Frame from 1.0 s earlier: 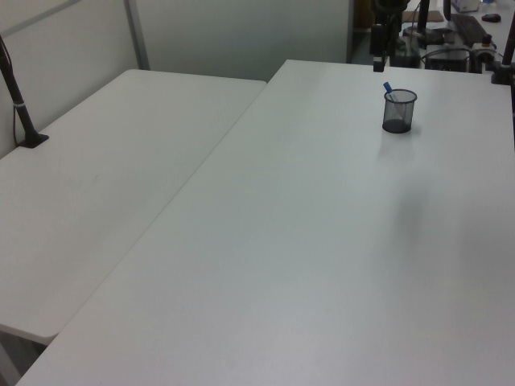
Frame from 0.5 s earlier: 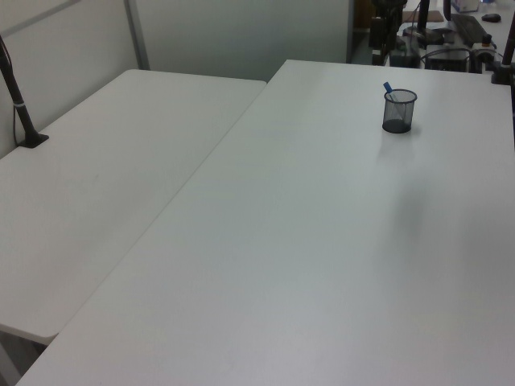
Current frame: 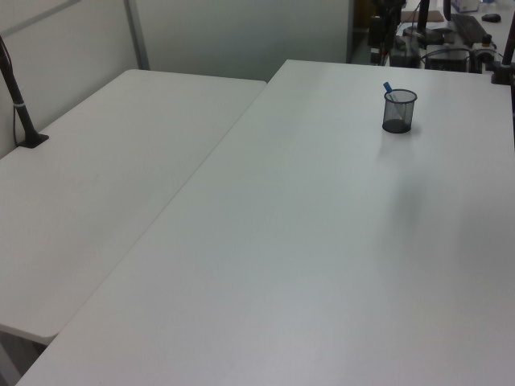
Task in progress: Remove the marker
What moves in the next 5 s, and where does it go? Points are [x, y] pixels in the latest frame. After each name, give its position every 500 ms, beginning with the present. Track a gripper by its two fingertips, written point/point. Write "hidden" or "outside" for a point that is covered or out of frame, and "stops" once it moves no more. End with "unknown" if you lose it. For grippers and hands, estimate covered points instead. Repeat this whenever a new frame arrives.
white marker with blue cap: [397, 104] [397, 104] [397, 104] [397, 104] [397, 104] [397, 101] [399, 83] [400, 95] [401, 120] [394, 153] [393, 158]
gripper: [388, 48]/[376, 62] [395, 52]/[383, 65] [398, 69]/[390, 80] [394, 80]/[389, 88] [391, 86]/[388, 92] [390, 86]/[388, 89] [392, 57]/[390, 60] [397, 59]/[396, 61] [388, 105]/[388, 108] [382, 128]/[379, 135] [366, 95]/[358, 110]

